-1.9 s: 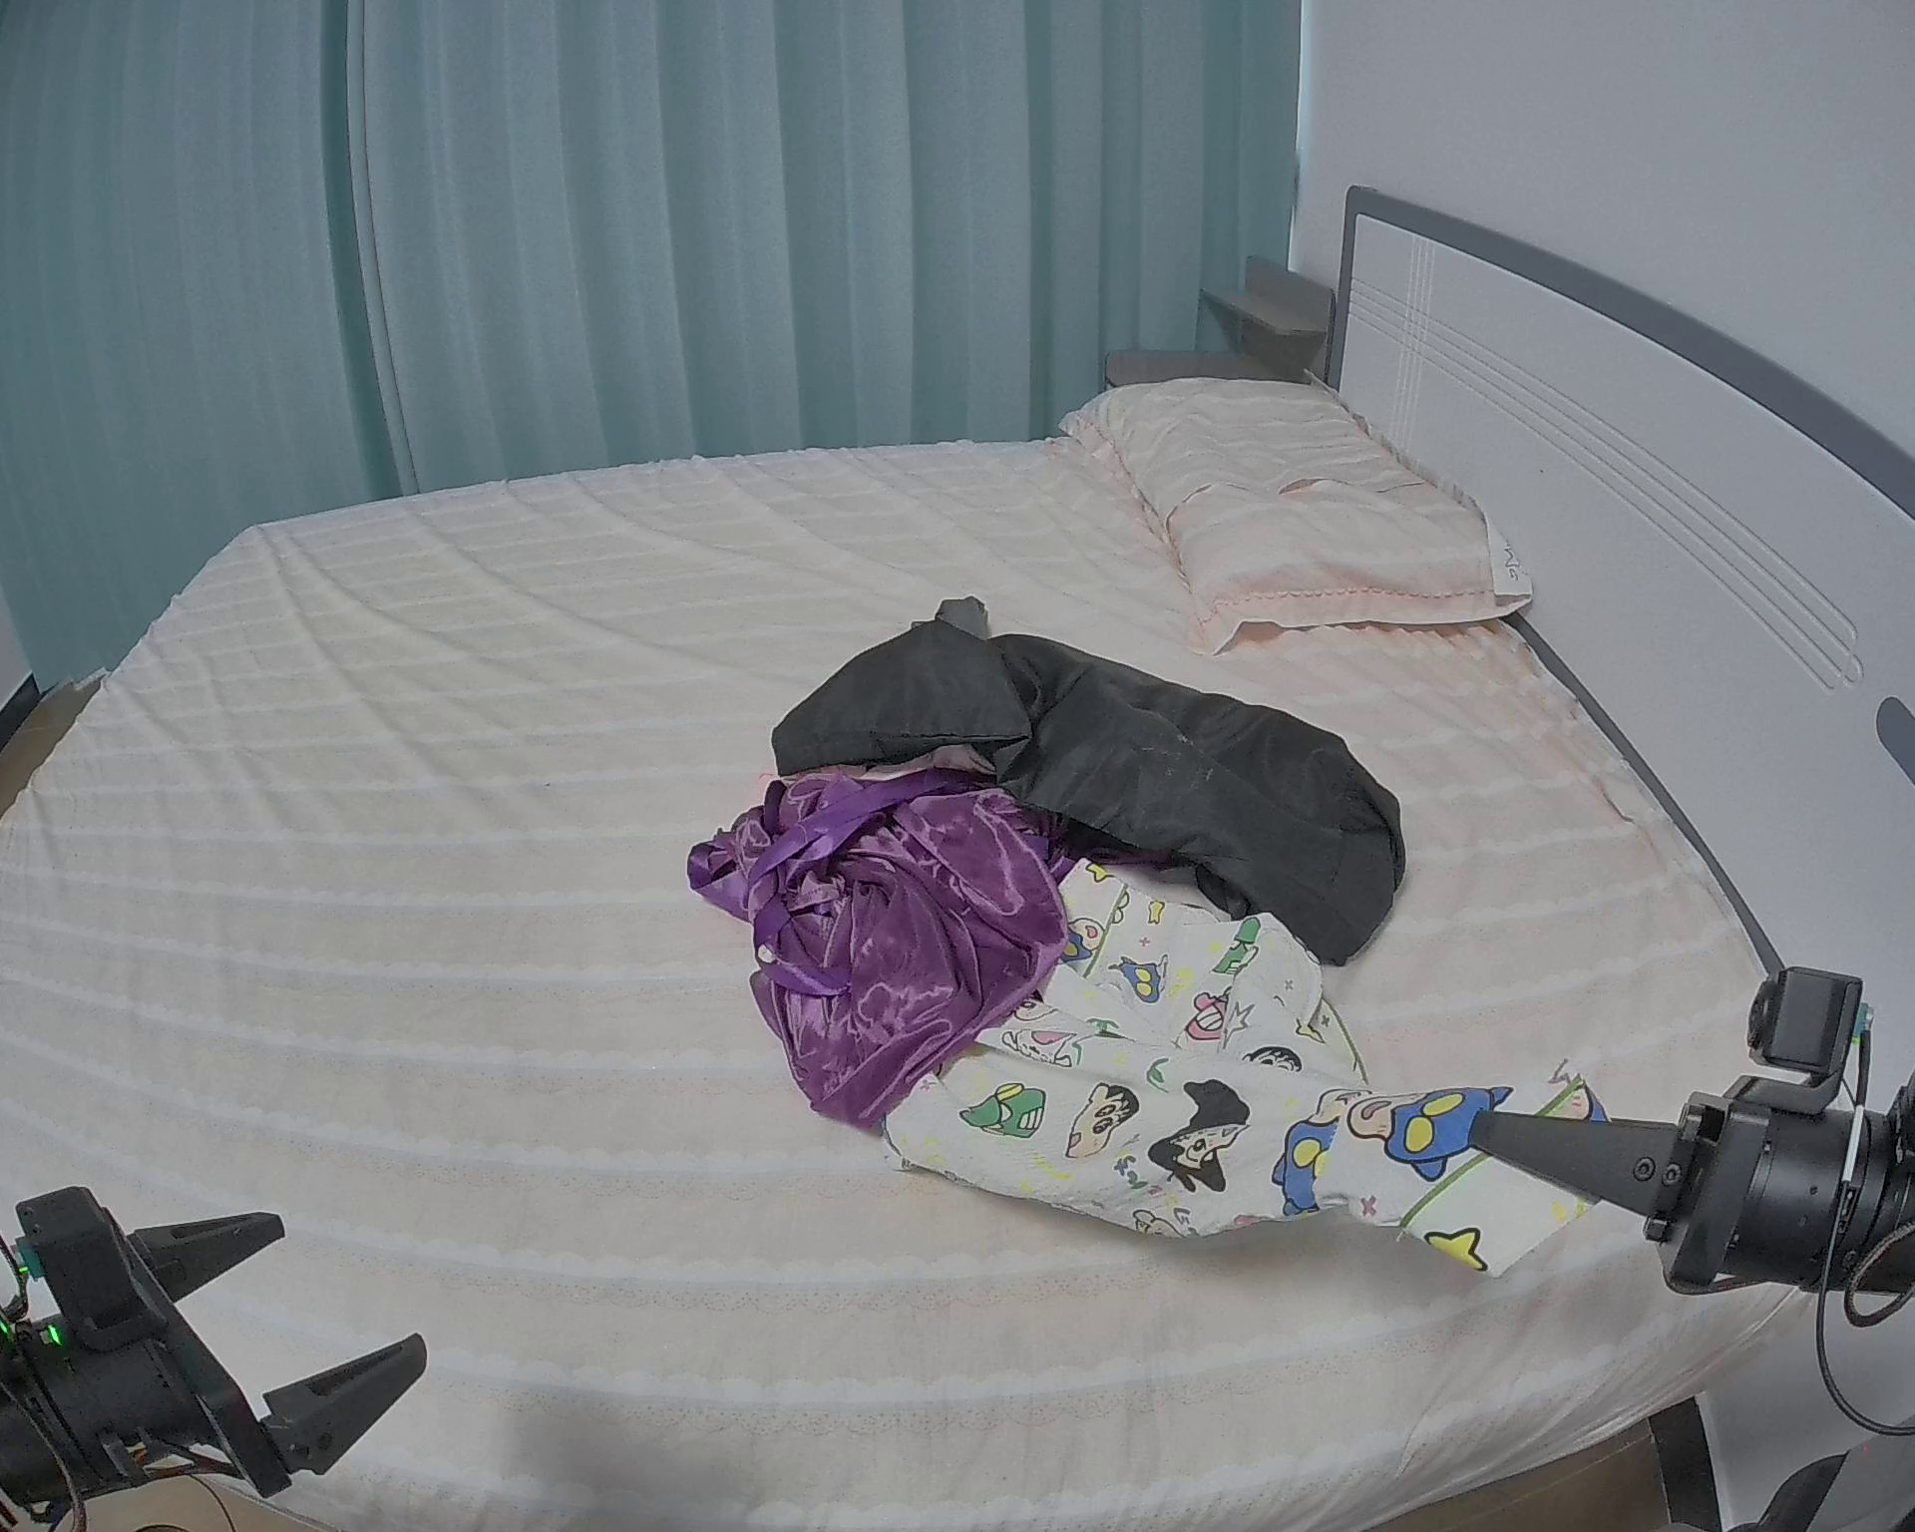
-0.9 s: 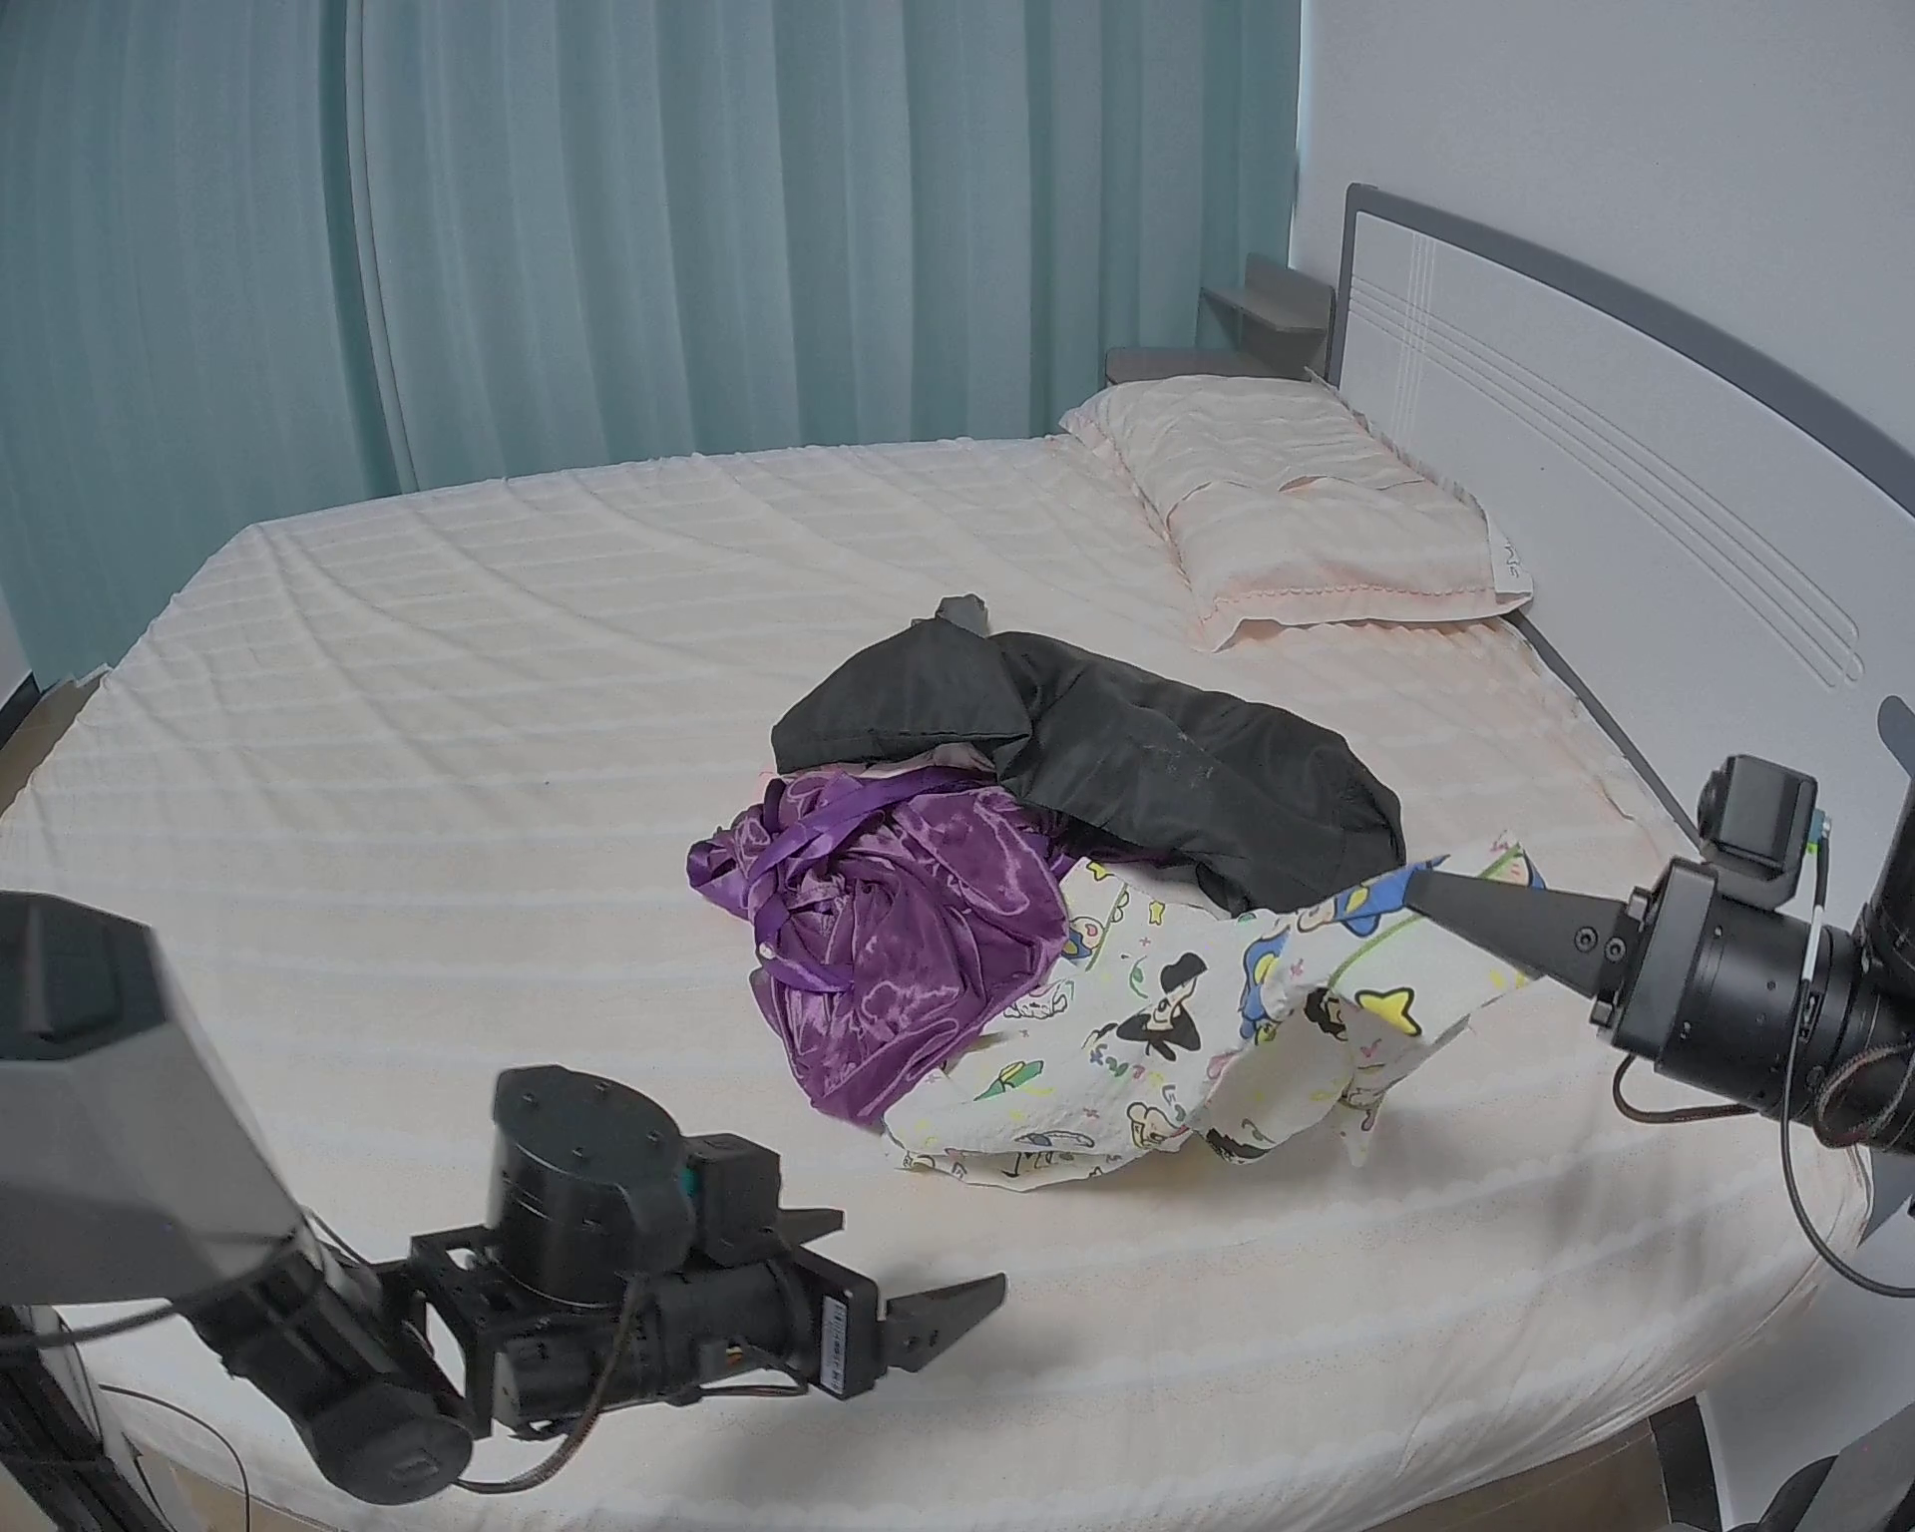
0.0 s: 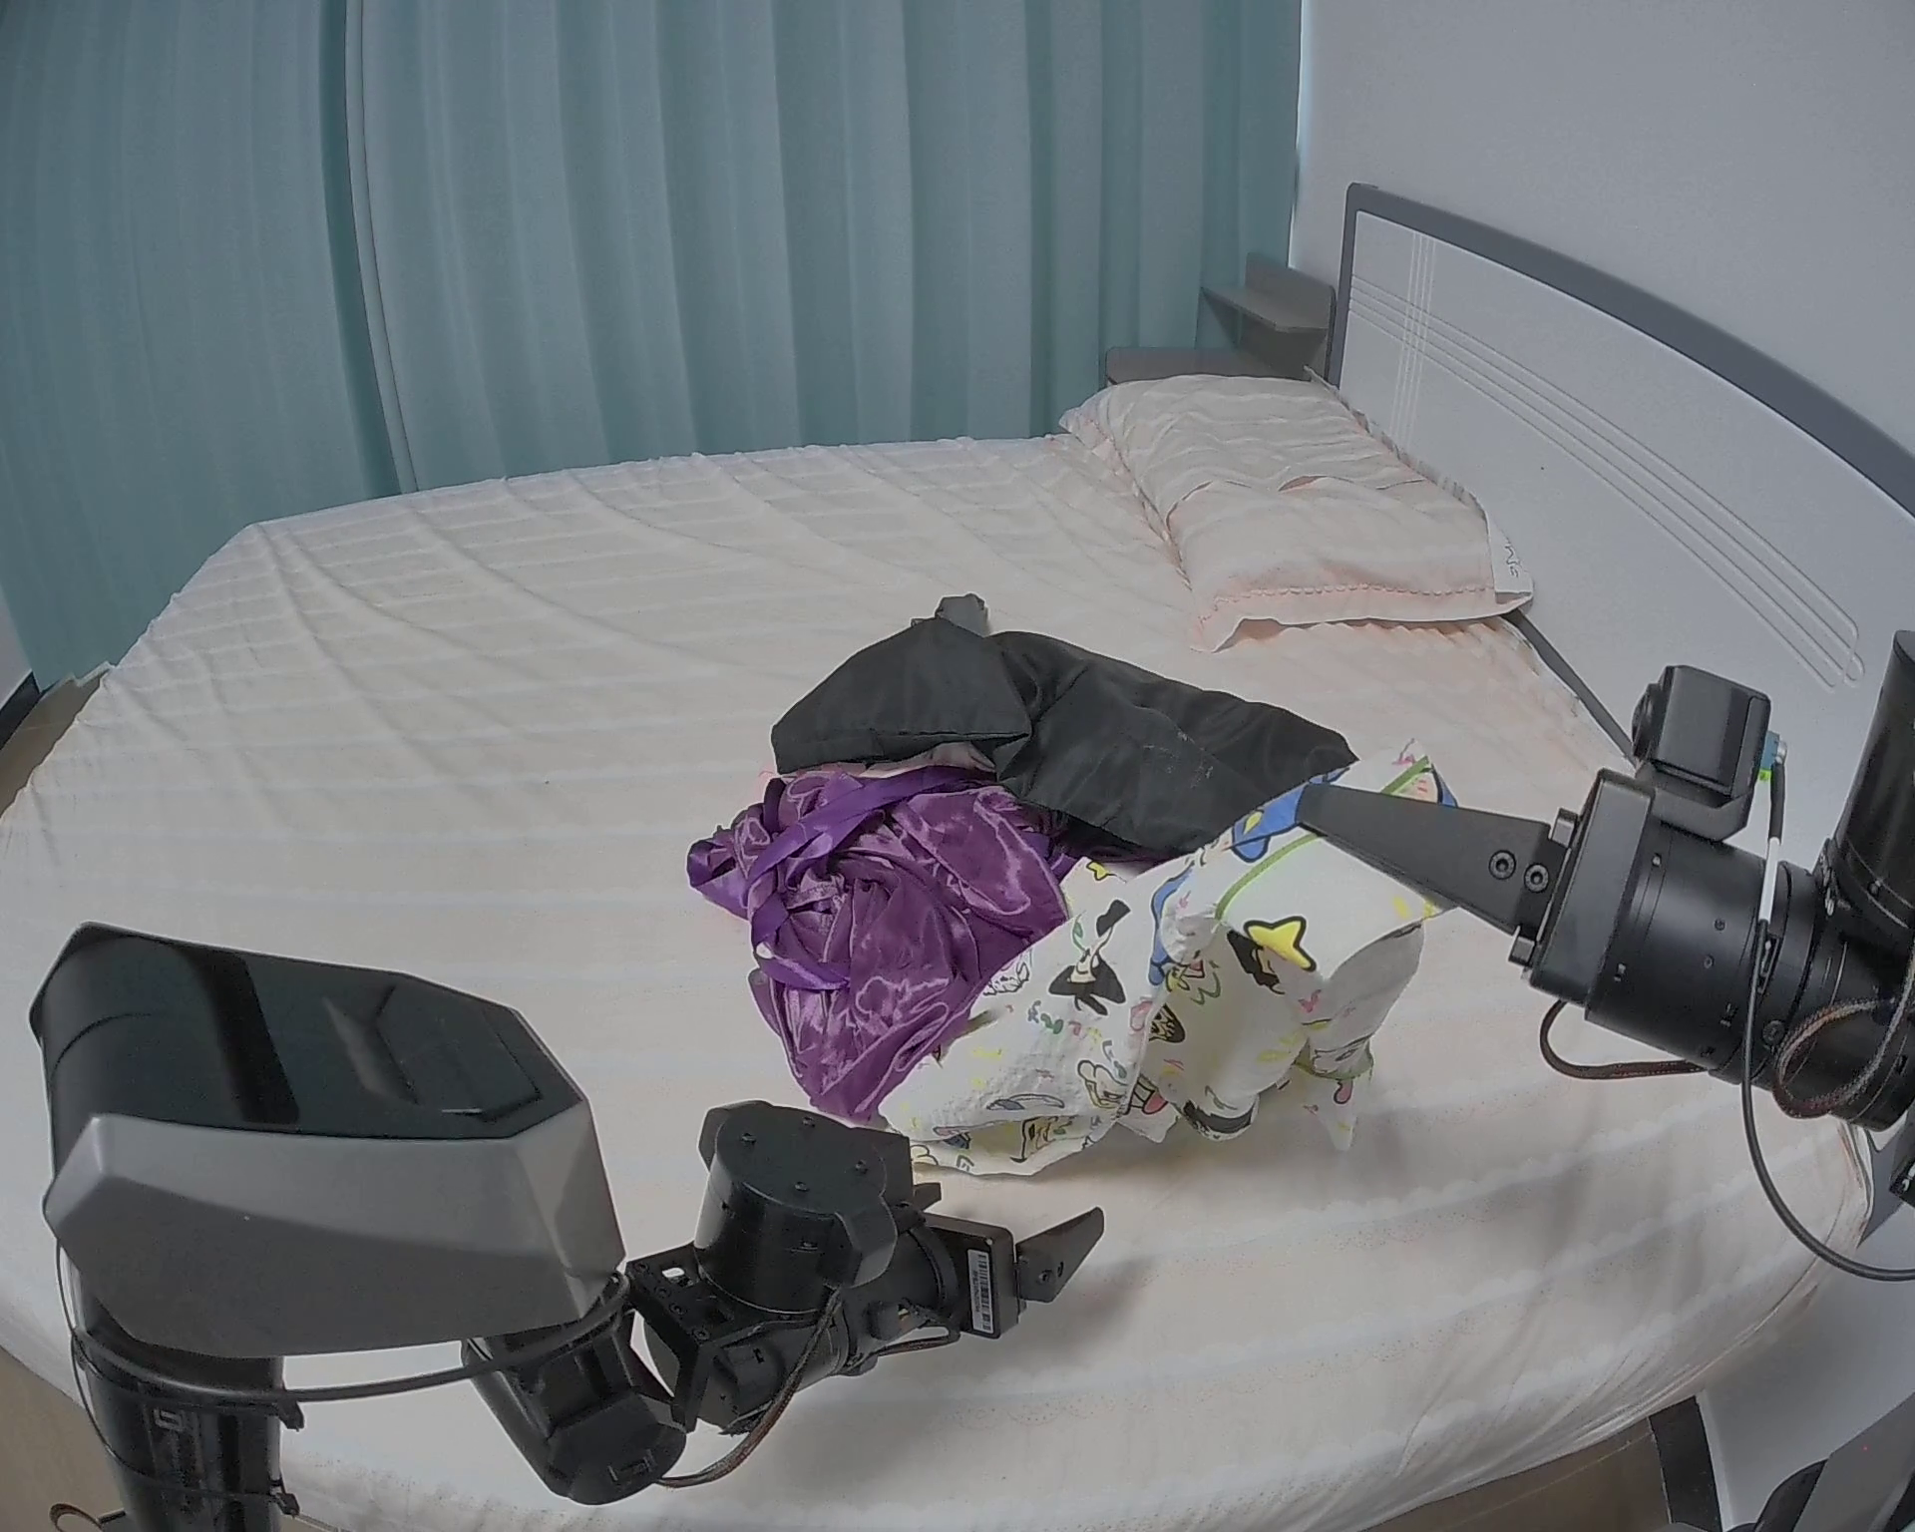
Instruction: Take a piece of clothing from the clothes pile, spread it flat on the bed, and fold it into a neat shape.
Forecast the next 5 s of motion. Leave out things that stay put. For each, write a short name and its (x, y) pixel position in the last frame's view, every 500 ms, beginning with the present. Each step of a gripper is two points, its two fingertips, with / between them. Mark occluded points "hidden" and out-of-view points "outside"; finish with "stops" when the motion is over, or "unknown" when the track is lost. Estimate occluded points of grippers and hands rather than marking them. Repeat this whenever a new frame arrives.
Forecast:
white cartoon-print pajama shirt: (1185, 981) (1190, 961) (1196, 950) (1214, 951) (1192, 893) (1149, 867) (1107, 975) (1105, 1077) (1101, 1074) (1083, 1026) (1086, 1017)
robot's left gripper: (933, 1189)/(1087, 1213) (935, 1137)/(1085, 1142) (931, 1089)/(1058, 1081) (955, 1050)/(961, 1049) (827, 923)/(834, 921) (691, 628)/(698, 625) (683, 872)/(691, 870) (703, 999)/(709, 997) (694, 1020)/(701, 1019) stops
robot's right gripper: (1310, 799)/(1314, 803) (1293, 769)/(1297, 773) (1316, 727)/(1320, 732) (1375, 713)/(1378, 719) (1477, 709)/(1481, 715) (1568, 447)/(1570, 457) (1443, 783)/(1448, 789) (1374, 928)/(1379, 933) (1378, 937)/(1383, 941) (1385, 925)/(1389, 929) (1389, 915)/(1394, 919)

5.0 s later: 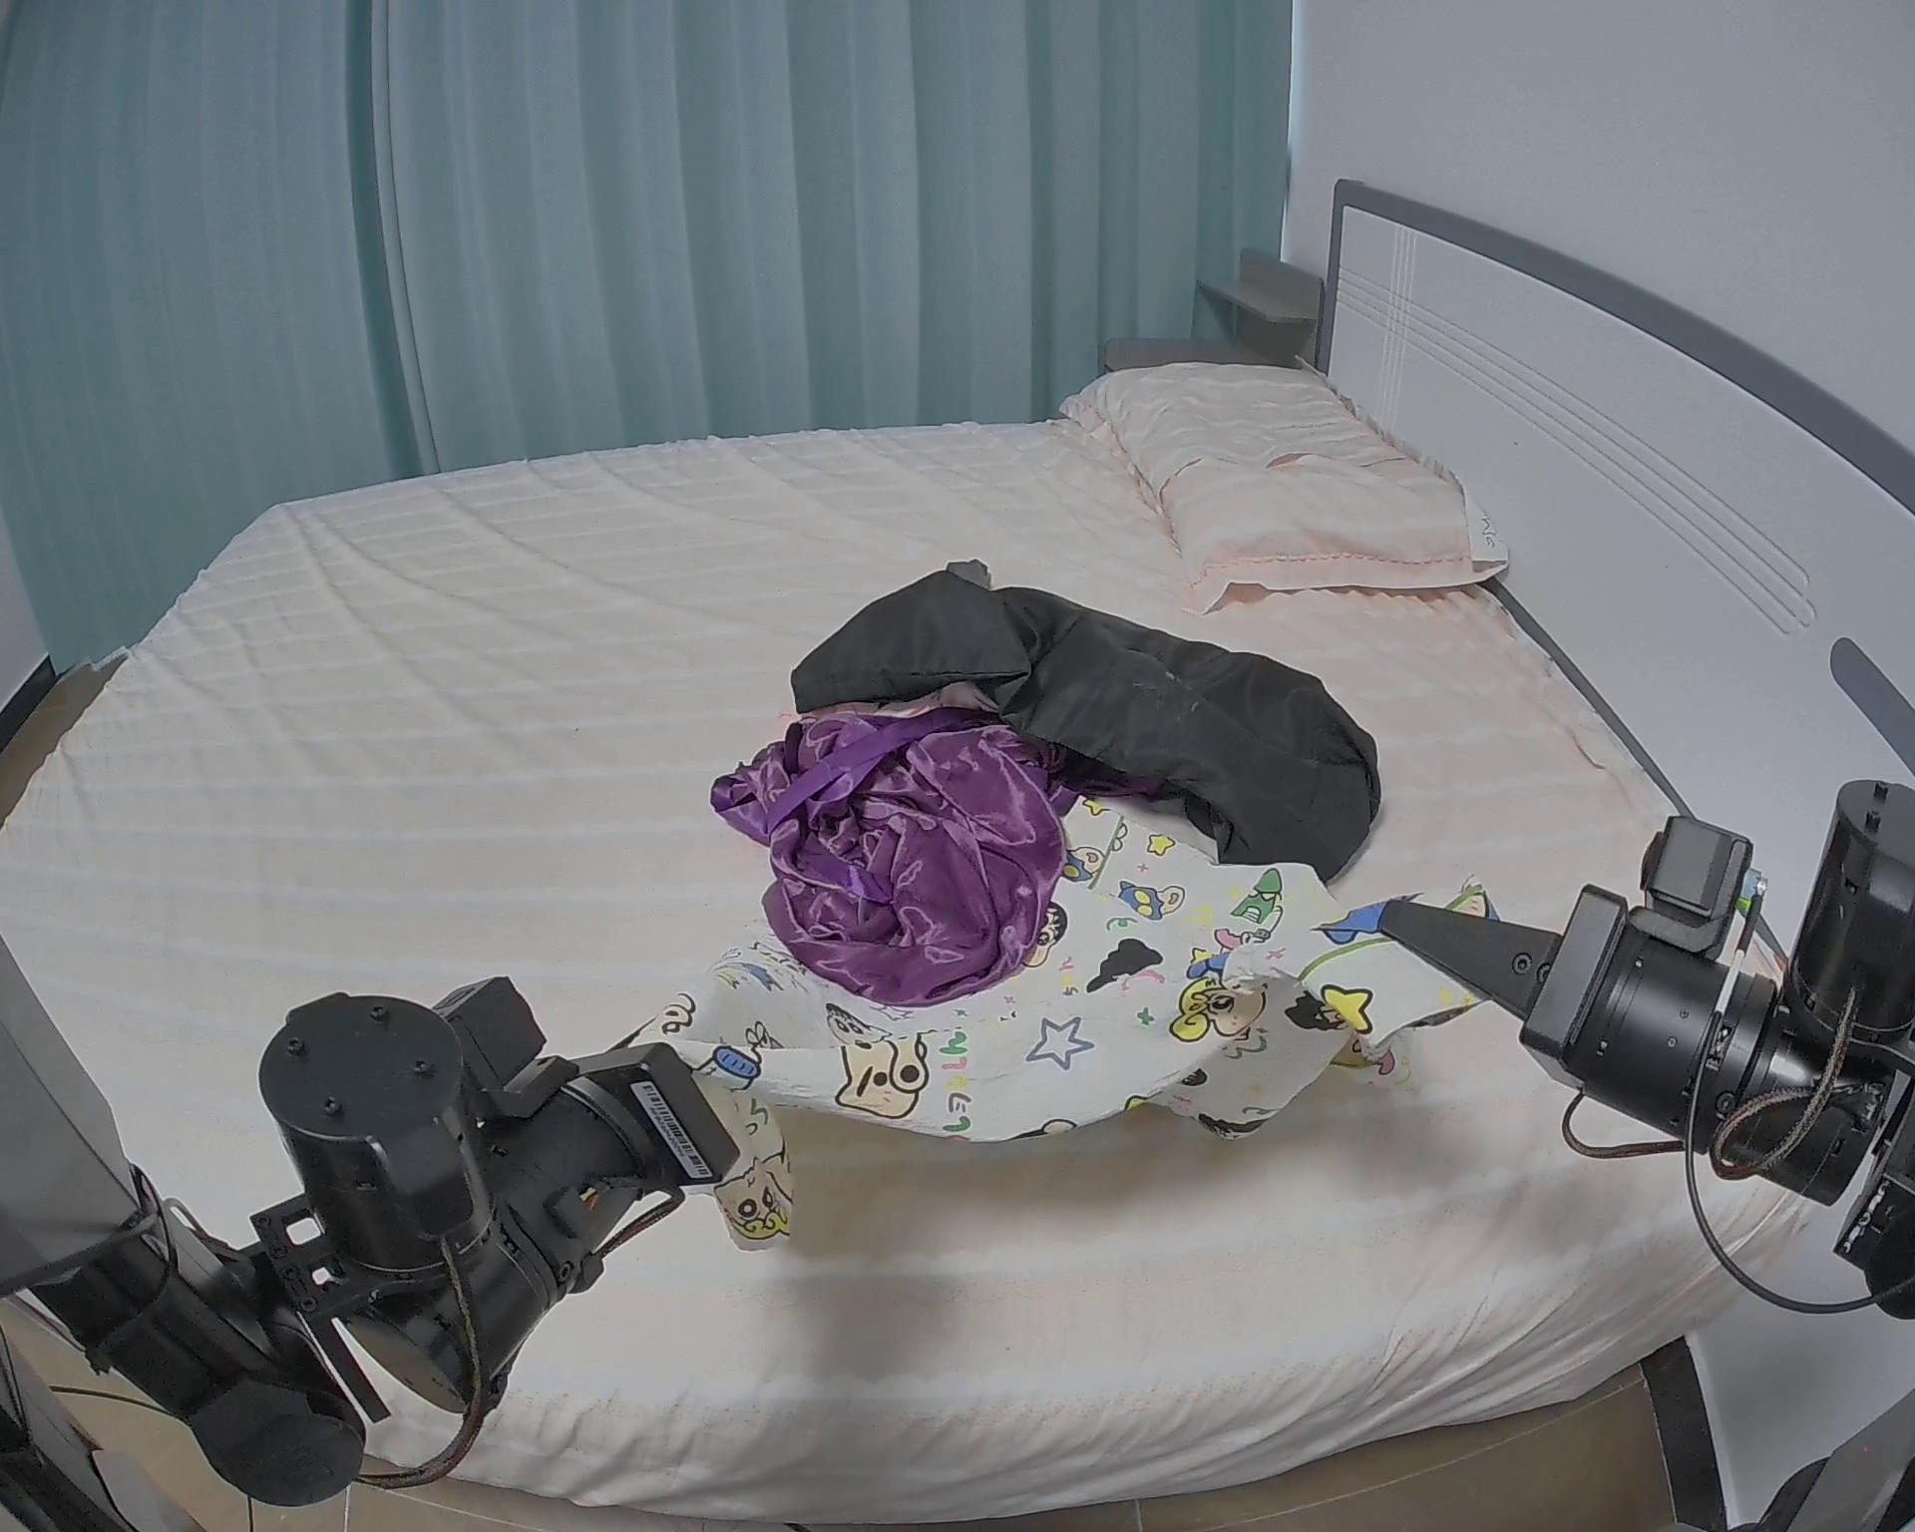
white cartoon-print pajama shirt: (1086, 1017) (1111, 1025) (1128, 1036) (1138, 1053) (1149, 1071) (1158, 1083) (1167, 1095) (1171, 1095) (1163, 1067) (1152, 1001) (1129, 965)
robot's left gripper: (689, 1008)/(696, 1007) (683, 1001)/(690, 999) (689, 998)/(696, 996) (694, 999)/(701, 997) (694, 998)/(701, 997) (700, 1002)/(707, 1001) (700, 1002)/(707, 1000) (700, 1007)/(707, 1006) (661, 973)/(668, 971) (560, 853)/(567, 851) (418, 680)/(425, 677)
robot's right gripper: (1389, 915)/(1394, 919) (1391, 911)/(1396, 915) (1391, 907)/(1396, 911) (1394, 889)/(1398, 894) (1392, 892)/(1397, 896) (1391, 892)/(1395, 897) (1395, 885)/(1398, 890) (1394, 895)/(1397, 900) (1445, 859)/(1448, 864) (1677, 750)/(1671, 754) outside

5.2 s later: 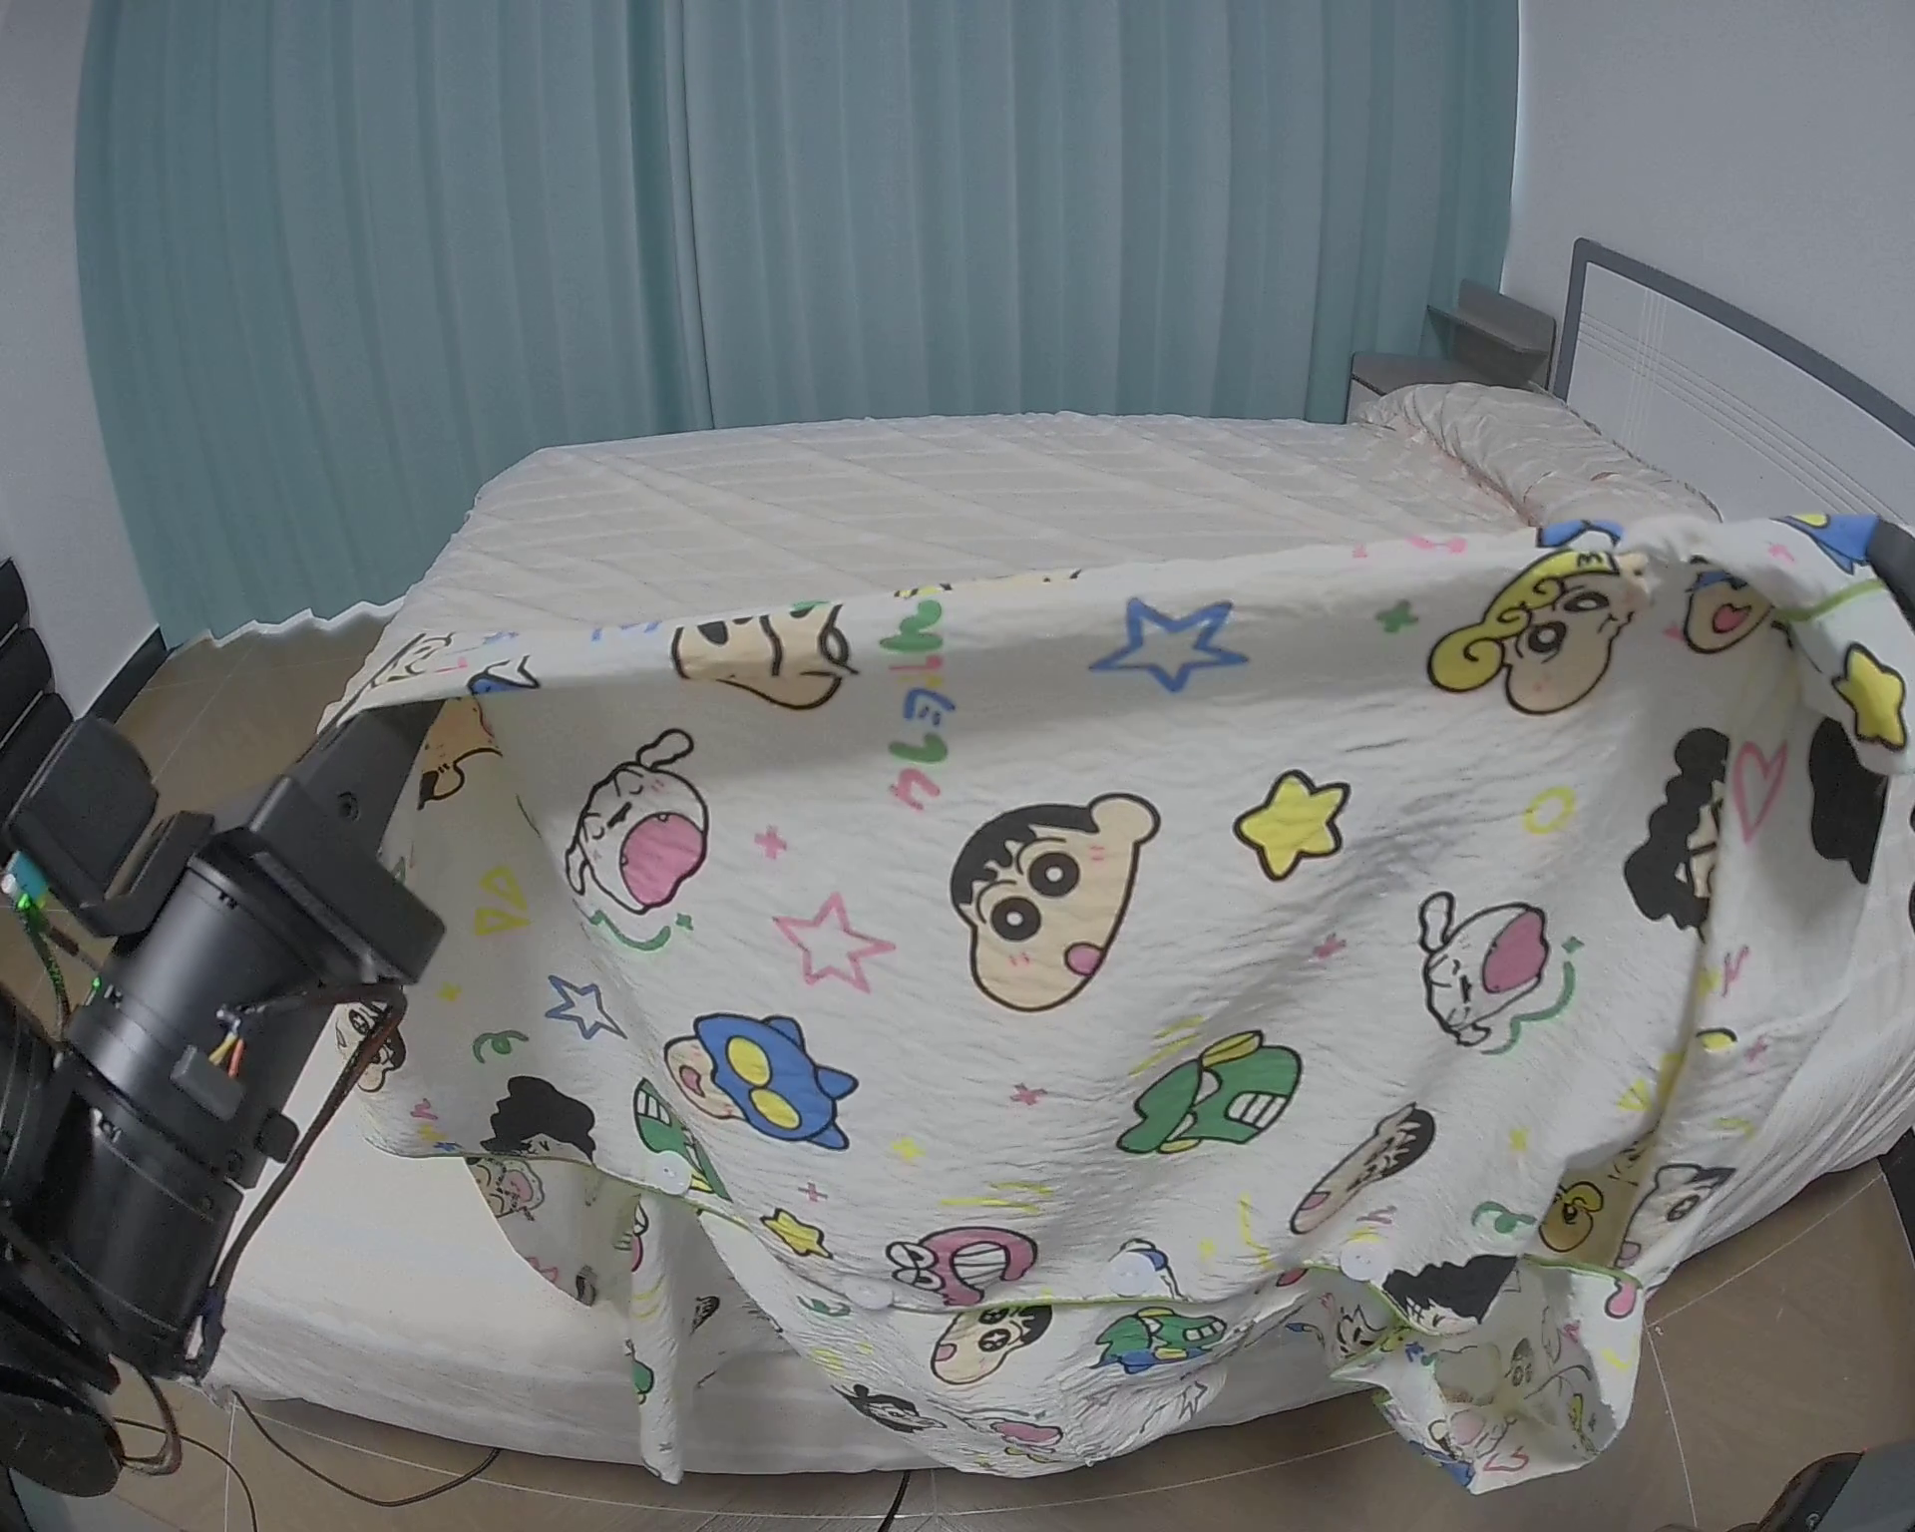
white cartoon-print pajama shirt: (1113, 957) (1095, 1005) (1077, 1053) (1059, 1101) (1054, 1133) (1047, 1160) stops
robot's left gripper: (427, 657)/(434, 653) (563, 609)/(570, 605) (662, 659)/(669, 656) (732, 797)/(738, 795) (685, 828)/(812, 785) (601, 835)/(719, 790) (557, 858)/(674, 803) (543, 1063)/(659, 990) (581, 1107)/(689, 1020) stops
robot's right gripper: (1874, 521)/(1864, 526) (1600, 471)/(1600, 478) (1477, 533)/(1480, 539) (1389, 646)/(1393, 651) (1296, 658)/(1370, 734) (1351, 712)/(1413, 800) (1415, 830)/(1477, 915) (1489, 1010)/(1554, 1068) (1469, 1080)/(1540, 1131) (1427, 1089)/(1501, 1136) (1442, 1109)/(1455, 1117)

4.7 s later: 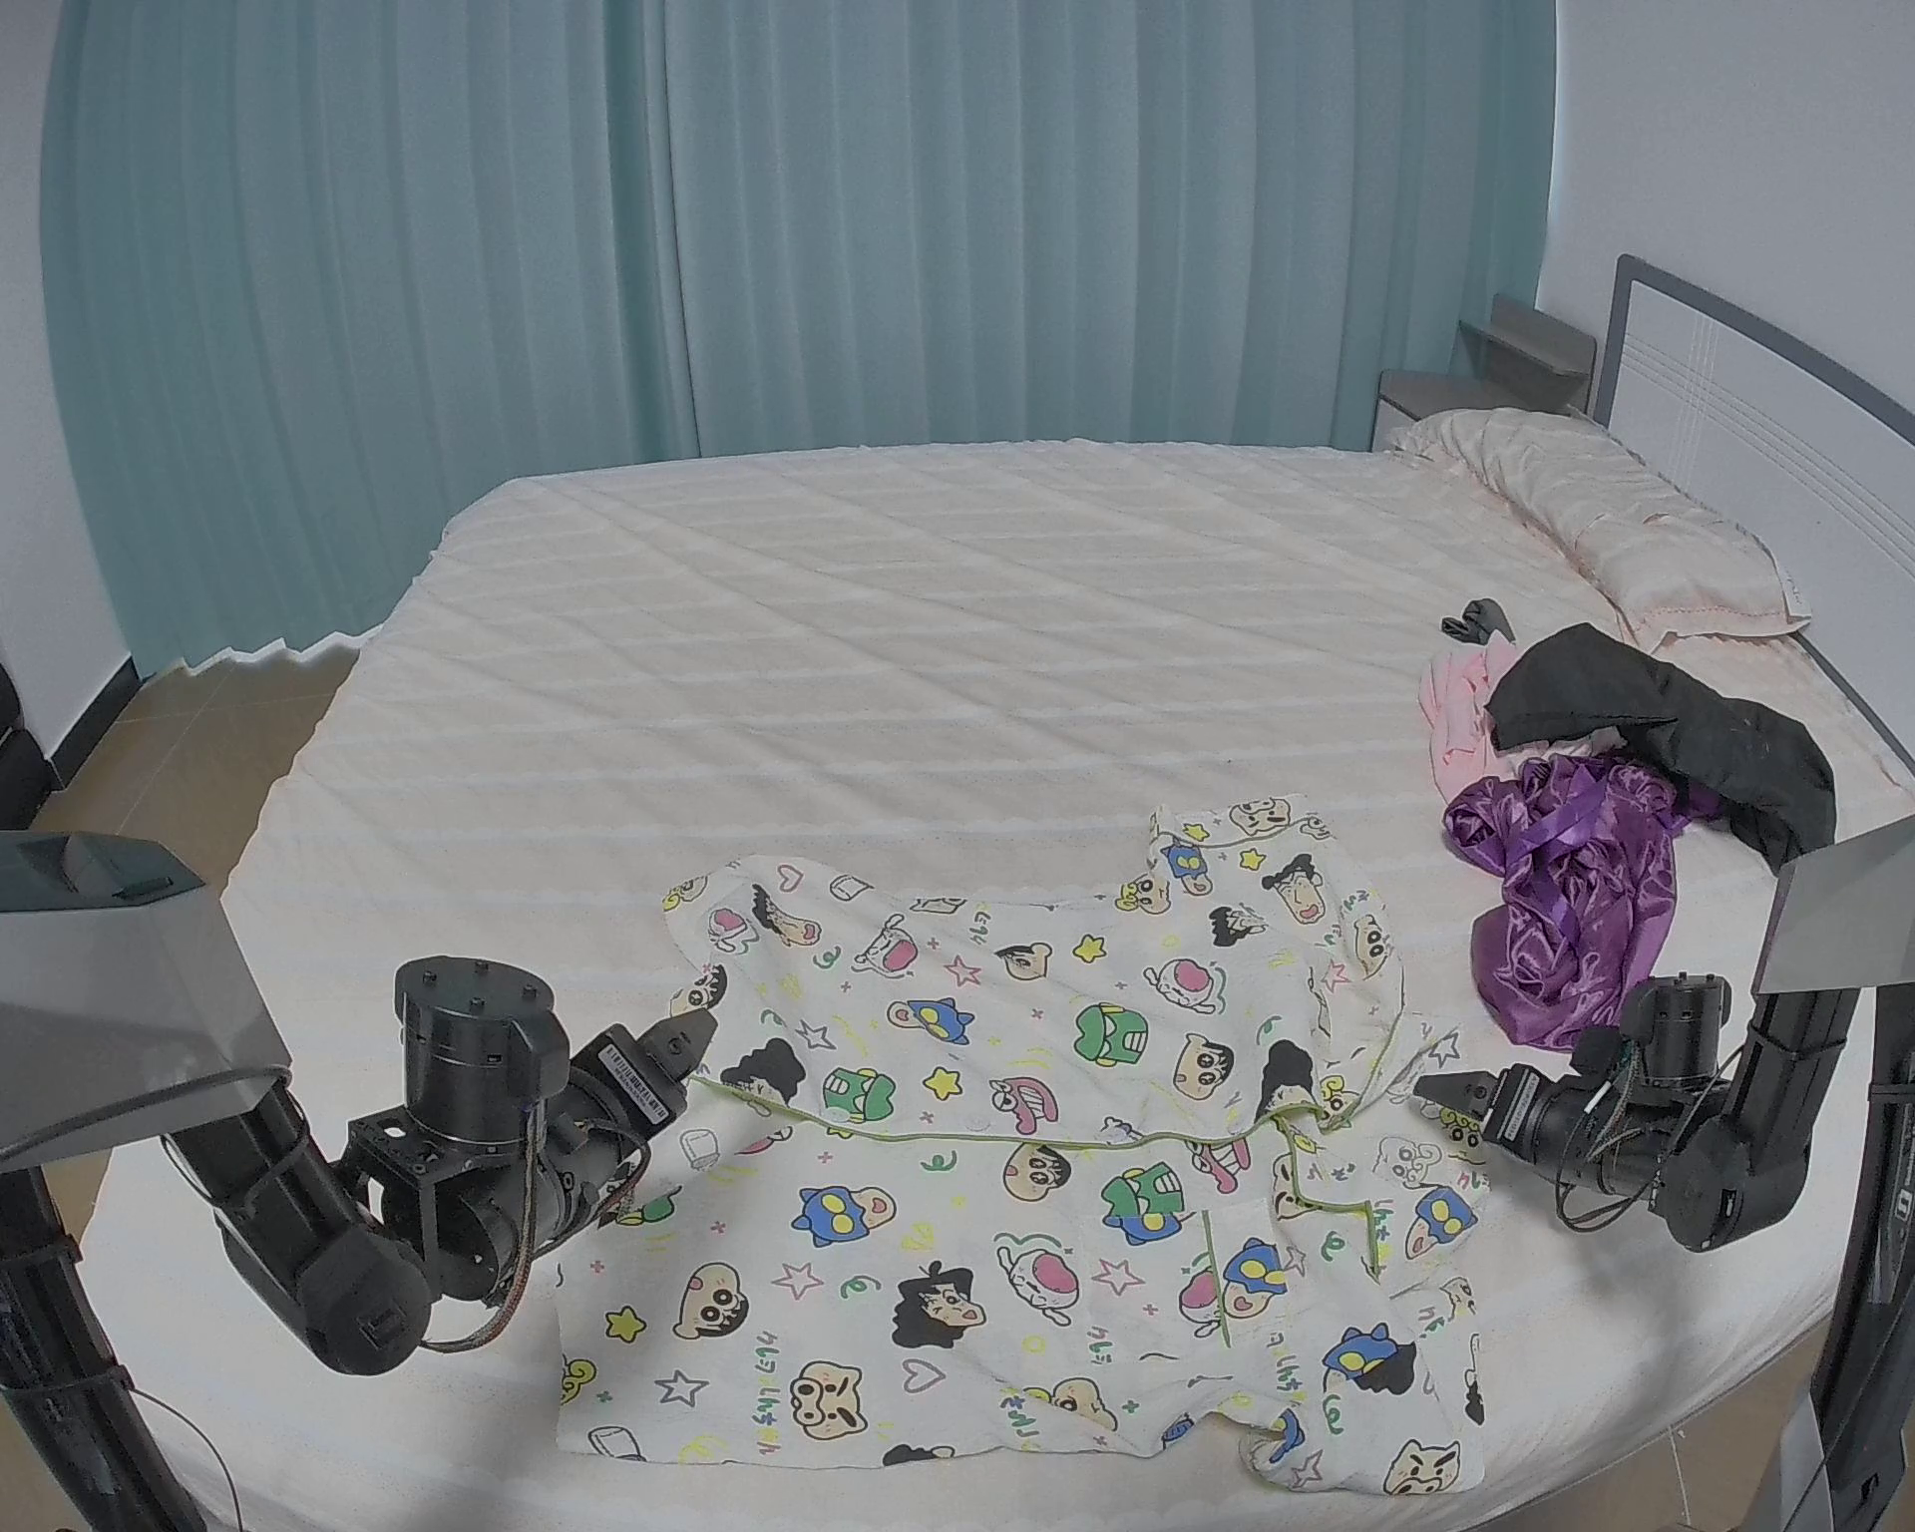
white cartoon-print pajama shirt: (1047, 1164) (1047, 1164) (1064, 1162) (1073, 1163) (1074, 1164) (1073, 1160) (1070, 1140) (1068, 1104) stops
robot's left gripper: (593, 1110)/(702, 1022) (593, 1108)/(702, 1020) (595, 1114)/(705, 1028) (603, 1125)/(715, 1041) (605, 1151)/(718, 1069) (564, 1225)/(663, 1130) (570, 1284)/(667, 1187) (587, 1375)/(705, 1303) (597, 1380)/(715, 1310) (636, 1330)/(643, 1326) (617, 1265)/(621, 1261)
robot's right gripper: (1420, 1086)/(1493, 1133) (1460, 1101)/(1463, 1104) (1548, 1071)/(1552, 1073) (1595, 1022)/(1598, 1025) (1590, 1060)/(1599, 1070) (1523, 1111)/(1583, 1172) (1512, 1182)/(1576, 1246) (1510, 1188)/(1576, 1247) (1505, 1198)/(1574, 1253) (1471, 1240)/(1549, 1278) (1418, 1224)/(1502, 1257)

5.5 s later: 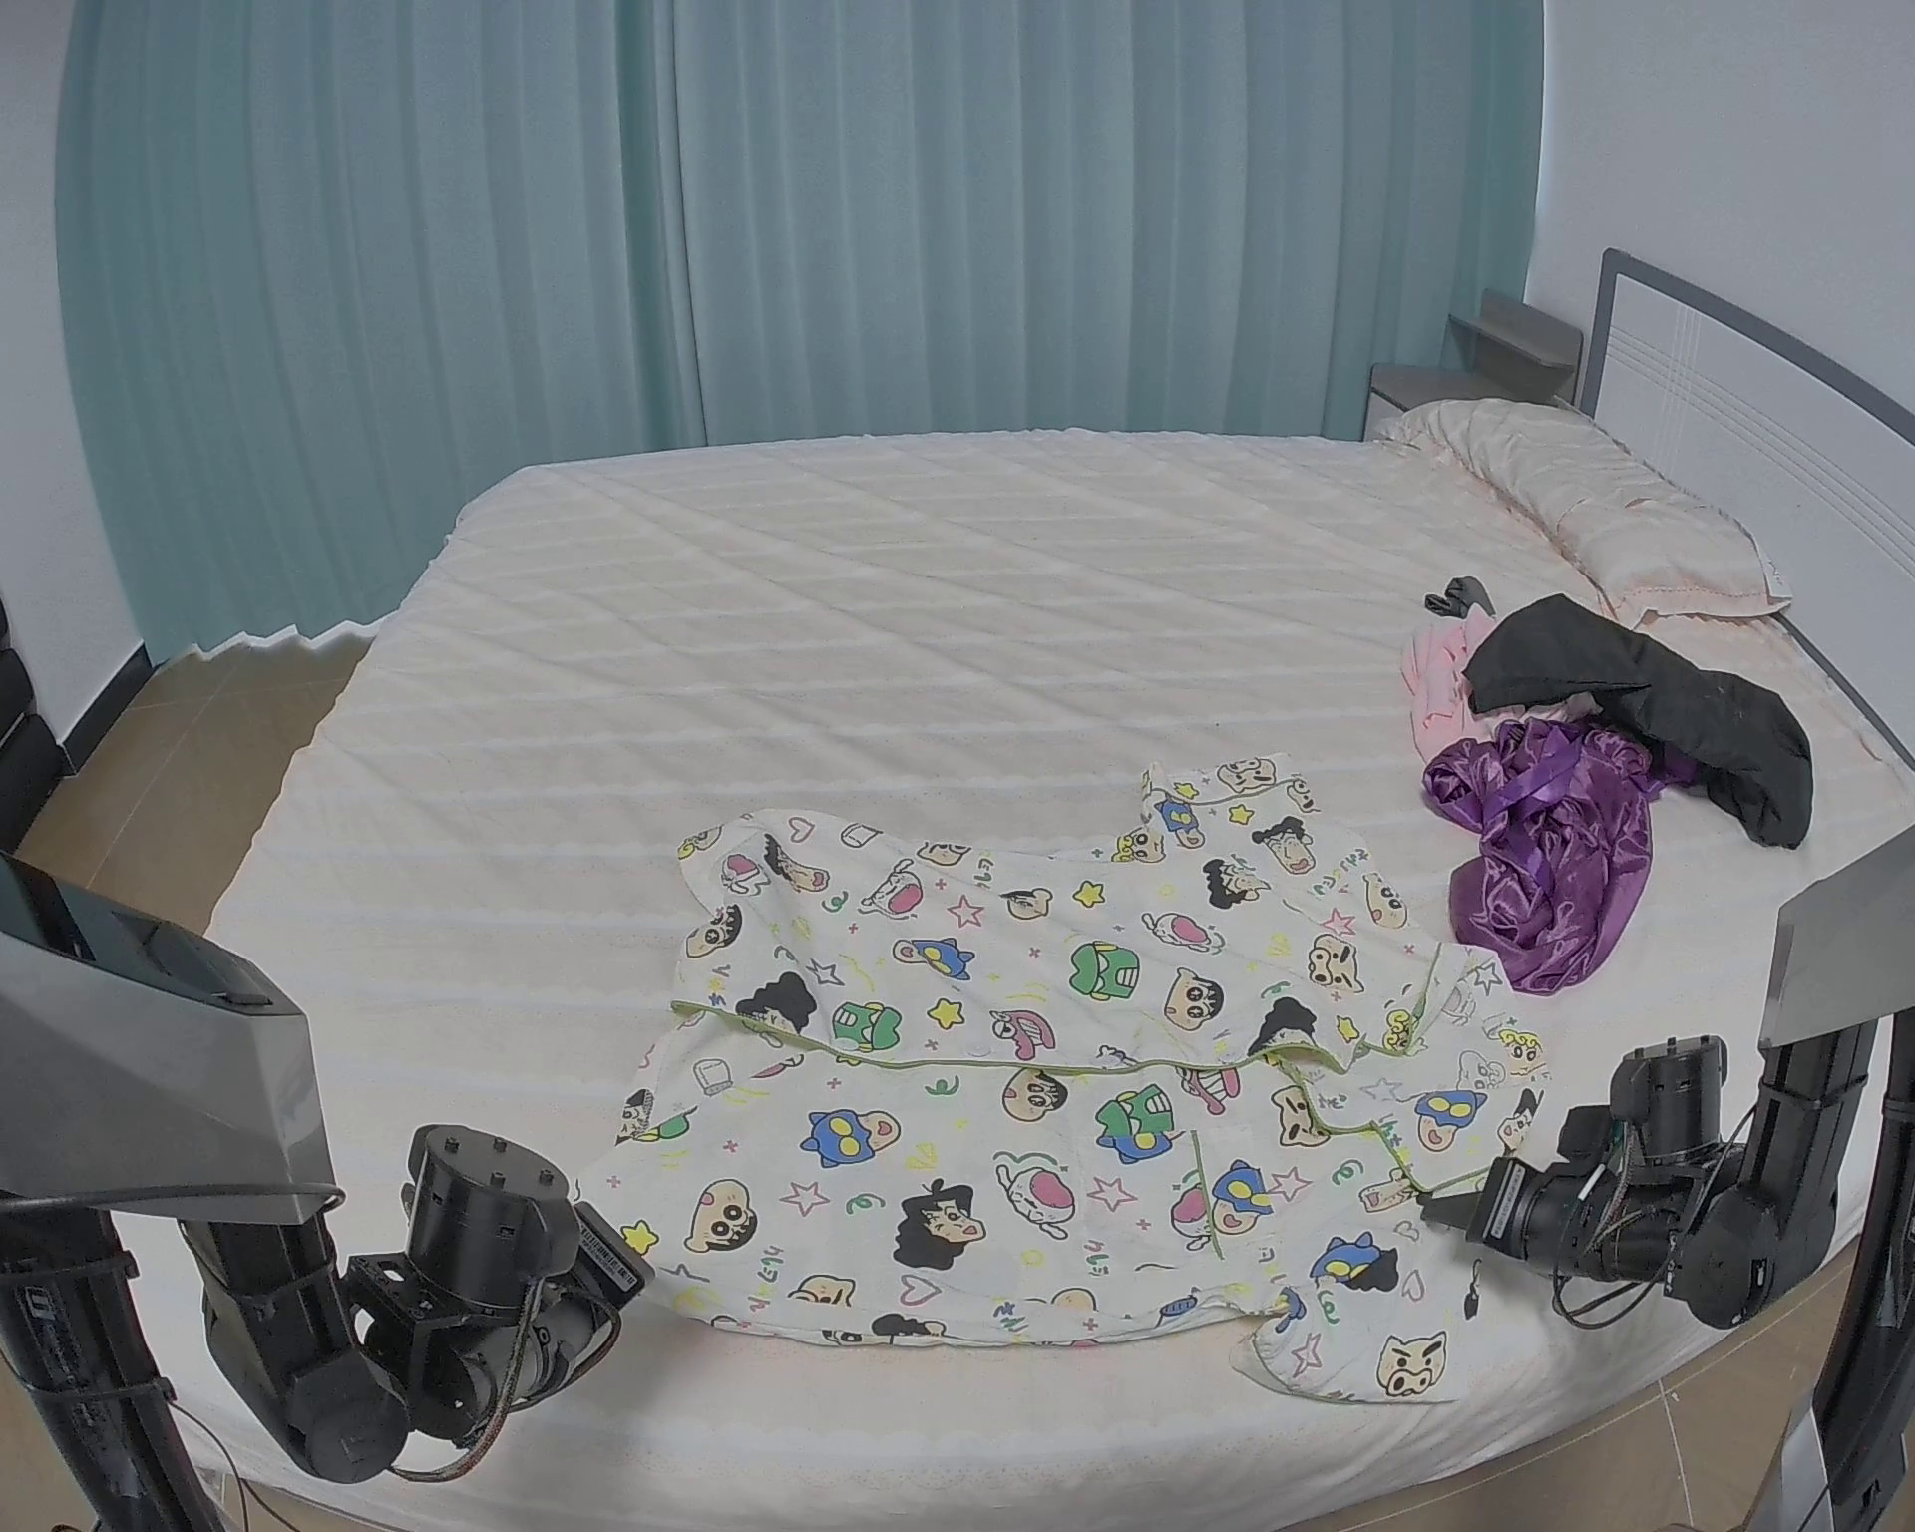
robot's right gripper: (1429, 1206)/(1446, 1215) (1445, 1083)/(1449, 1086) (1396, 1034)/(1469, 1089) (1452, 1115)/(1527, 1169) (1406, 1167)/(1457, 1195) (1438, 1095)/(1441, 1097) (1431, 1087)/(1502, 1138) (1475, 1166)/(1549, 1212) (1409, 1213)/(1492, 1237) (1378, 1218)/(1463, 1238) (1432, 1232)/(1437, 1233)

